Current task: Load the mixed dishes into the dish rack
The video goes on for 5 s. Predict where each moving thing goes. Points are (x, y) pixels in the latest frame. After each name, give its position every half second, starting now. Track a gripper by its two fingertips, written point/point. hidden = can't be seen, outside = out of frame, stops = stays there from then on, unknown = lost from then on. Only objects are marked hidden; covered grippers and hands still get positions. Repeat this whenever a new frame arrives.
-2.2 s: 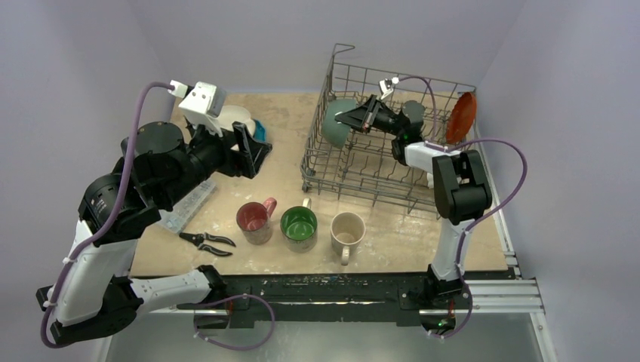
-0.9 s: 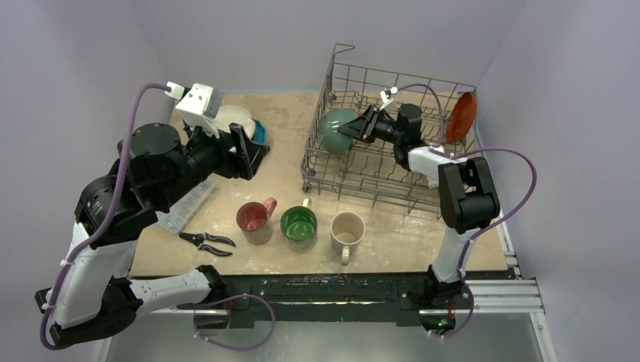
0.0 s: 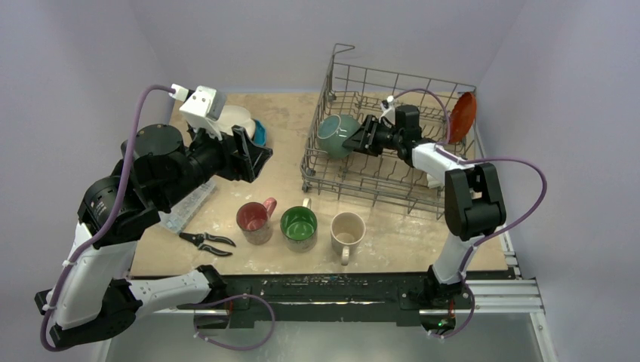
tall cream patterned mug: (347, 234) (347, 234) (347, 234) (347, 234) (347, 234) (347, 234) (347, 234) (347, 234) (349, 228) (351, 221) (353, 215)
left gripper: (272, 151)/(253, 180) (271, 152)/(252, 181) (264, 161)/(248, 188) (260, 190)/(248, 207) (257, 216)/(249, 230) (273, 209)/(264, 222) (335, 200)/(334, 222) (352, 211)/(346, 226) (349, 210)/(342, 222) (345, 209)/(337, 217) (341, 207)/(331, 212)
right gripper: (343, 144)/(351, 149) (346, 139)/(360, 147) (363, 135)/(386, 140) (390, 149)/(407, 163) (393, 186)/(413, 203) (396, 194)/(416, 212) (397, 197)/(417, 214) (406, 204)/(425, 222) (402, 200)/(422, 219) (397, 196)/(418, 214) (392, 192)/(413, 209)

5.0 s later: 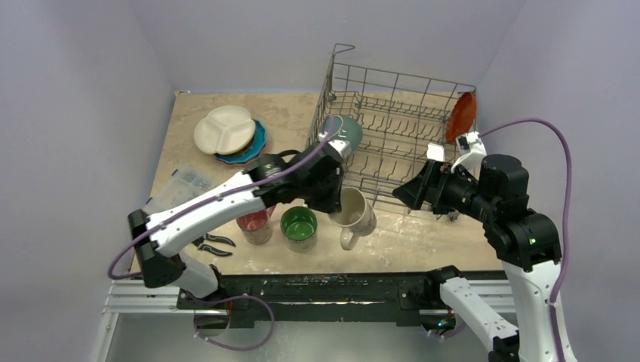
tall cream patterned mug: (353, 214) (314, 185) (300, 154) (316, 130) (318, 124) (333, 128) (372, 130) (383, 128) (360, 132) (354, 151) (352, 158)
left gripper: (341, 207)/(331, 212) (299, 183)/(289, 195) (279, 159)/(272, 173) (288, 139)/(284, 152) (289, 135)/(285, 149) (288, 144)/(282, 159) (283, 157)/(269, 174) (284, 164)/(265, 183) (281, 168)/(263, 189) (265, 179)/(247, 203) (263, 179)/(246, 203)
right gripper: (392, 192)/(413, 209) (350, 190)/(374, 200) (320, 179)/(341, 187) (310, 159)/(324, 171) (308, 153)/(320, 166) (322, 159)/(331, 169) (356, 160)/(364, 171) (374, 153)/(381, 165) (365, 147)/(372, 161) (361, 156)/(367, 169) (361, 161)/(368, 174)

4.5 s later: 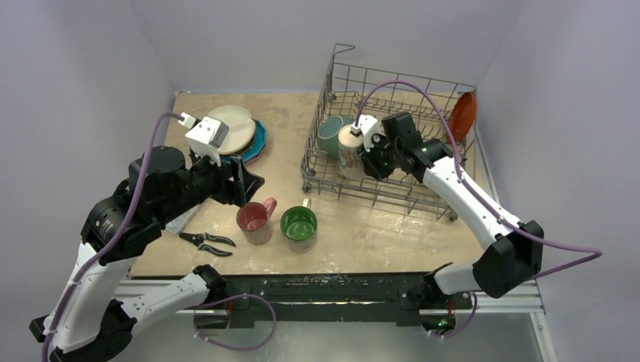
tall cream patterned mug: (353, 152) (352, 158) (351, 164) (350, 170) (349, 171) (350, 172) (351, 176) (353, 182) (354, 188) stops
orange plate: (461, 117) (461, 117) (461, 118) (461, 118) (461, 118) (461, 118) (461, 122) (462, 125) (463, 129) stops
small white cup: hidden hidden hidden (436, 170) (436, 170) (436, 170) (435, 174) (434, 178) (433, 182) stops
right gripper: (361, 157)/(367, 170) (361, 161)/(368, 174) (360, 166)/(368, 178) (360, 170)/(369, 182) (357, 169)/(367, 182) (357, 170)/(367, 183) (357, 169)/(370, 186) (362, 167)/(378, 187) (367, 165)/(386, 188) (364, 173)/(381, 195) (362, 172)/(377, 197)

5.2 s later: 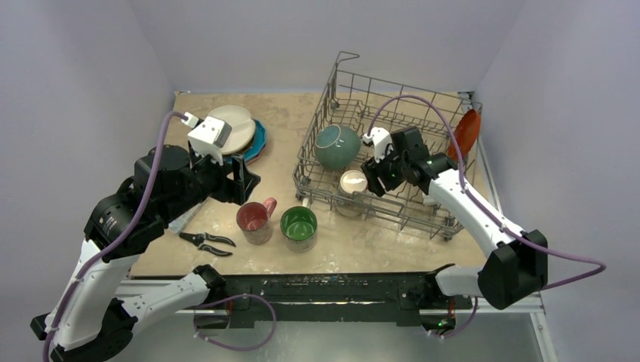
floral mug with green interior: (299, 226) (299, 226) (299, 226) (299, 226) (299, 226) (294, 232) (294, 228) (312, 188) (310, 154) (322, 136) (334, 134)
left gripper: (260, 178)/(244, 203) (261, 183)/(244, 206) (277, 207)/(266, 217) (292, 231)/(274, 251) (298, 231)/(284, 249) (293, 238)/(284, 251) (287, 230)/(276, 240) (296, 184)/(282, 186) (289, 149)/(280, 142) (296, 131)/(296, 116) (308, 126)/(312, 109)
right gripper: (362, 167)/(378, 195) (387, 180)/(404, 179) (377, 163)/(398, 164) (368, 175)/(386, 188) (372, 178)/(390, 194) (374, 182)/(391, 196) (371, 179)/(388, 192) (361, 175)/(382, 186) (358, 153)/(384, 169) (354, 140)/(357, 165) (355, 144)/(353, 168)

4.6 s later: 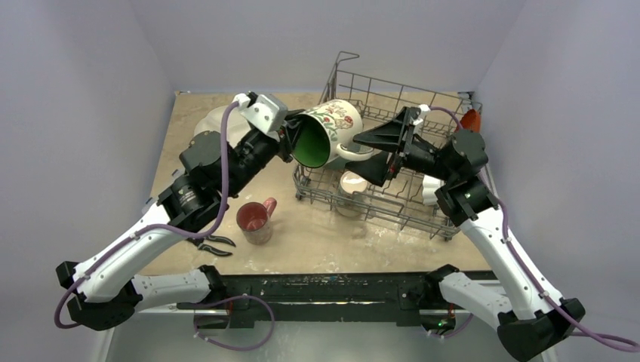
floral mug with green interior: (327, 133) (337, 134) (347, 135) (356, 133) (365, 128) (374, 144) (384, 160) (388, 172) (383, 179) (381, 178) (381, 183)
left gripper: (300, 127)/(302, 111) (311, 125)/(316, 108) (321, 123)/(329, 106) (319, 128)/(322, 125) (297, 145)/(278, 179) (292, 152)/(275, 186) (287, 158)/(273, 191) (285, 162)/(273, 194) (290, 161)/(277, 193) stops
right gripper: (353, 138)/(346, 166) (355, 146)/(355, 169) (358, 153)/(364, 171) (358, 156)/(369, 170) (356, 149)/(367, 162) (372, 157)/(380, 173) (388, 165)/(394, 185) (397, 170)/(402, 193) (390, 172)/(398, 198) (388, 170)/(396, 197) (385, 171)/(395, 198)

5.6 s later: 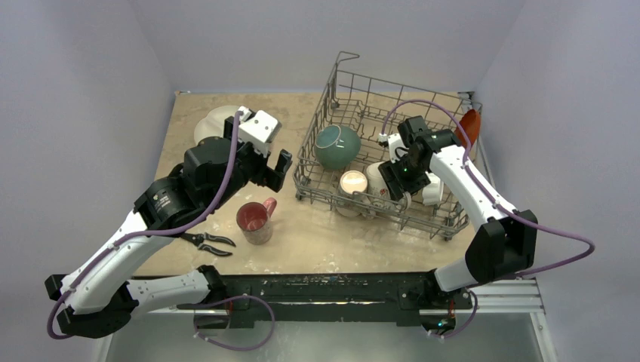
floral mug with green interior: (383, 186) (383, 187) (384, 190) (386, 194) (384, 200) stops
small white cup: (432, 187) (432, 187) (432, 187) hidden (429, 189) (424, 198) hidden hidden (424, 197) hidden hidden
right gripper: (380, 169)/(395, 199) (378, 163)/(393, 194) (382, 169)/(398, 196) (387, 184)/(405, 206) (382, 188)/(402, 214) (377, 190)/(397, 218) (382, 199)/(401, 214) (385, 195)/(406, 210) (391, 186)/(413, 203) (395, 186)/(417, 203) (394, 192)/(416, 207)

